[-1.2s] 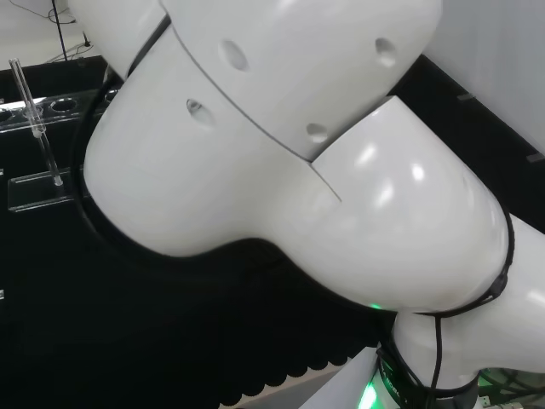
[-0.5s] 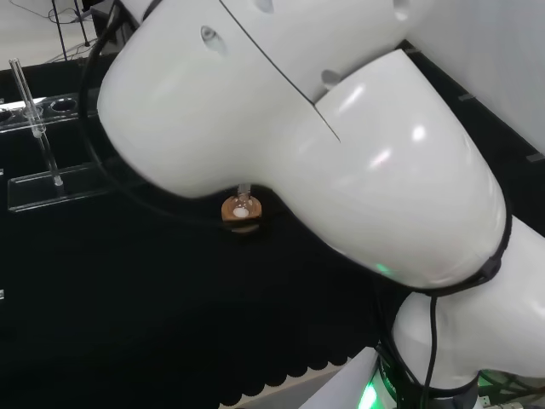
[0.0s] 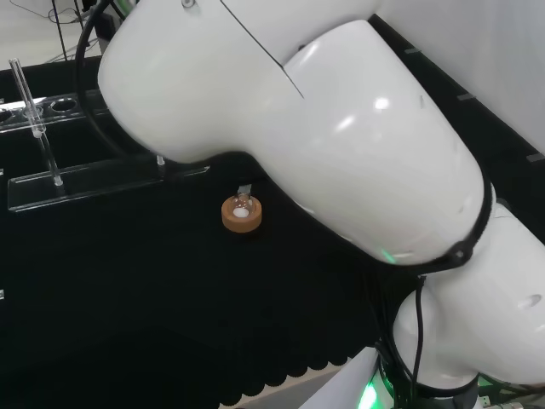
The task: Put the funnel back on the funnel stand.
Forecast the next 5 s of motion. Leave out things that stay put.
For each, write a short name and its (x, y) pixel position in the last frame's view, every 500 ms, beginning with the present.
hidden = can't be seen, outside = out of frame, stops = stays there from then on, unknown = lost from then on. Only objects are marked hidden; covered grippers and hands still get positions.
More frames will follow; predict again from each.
robot's hand: (200, 47) (181, 40) (176, 38) (177, 39) (176, 47) (181, 55) (181, 59) (180, 61) (167, 60) (179, 50) (208, 39)

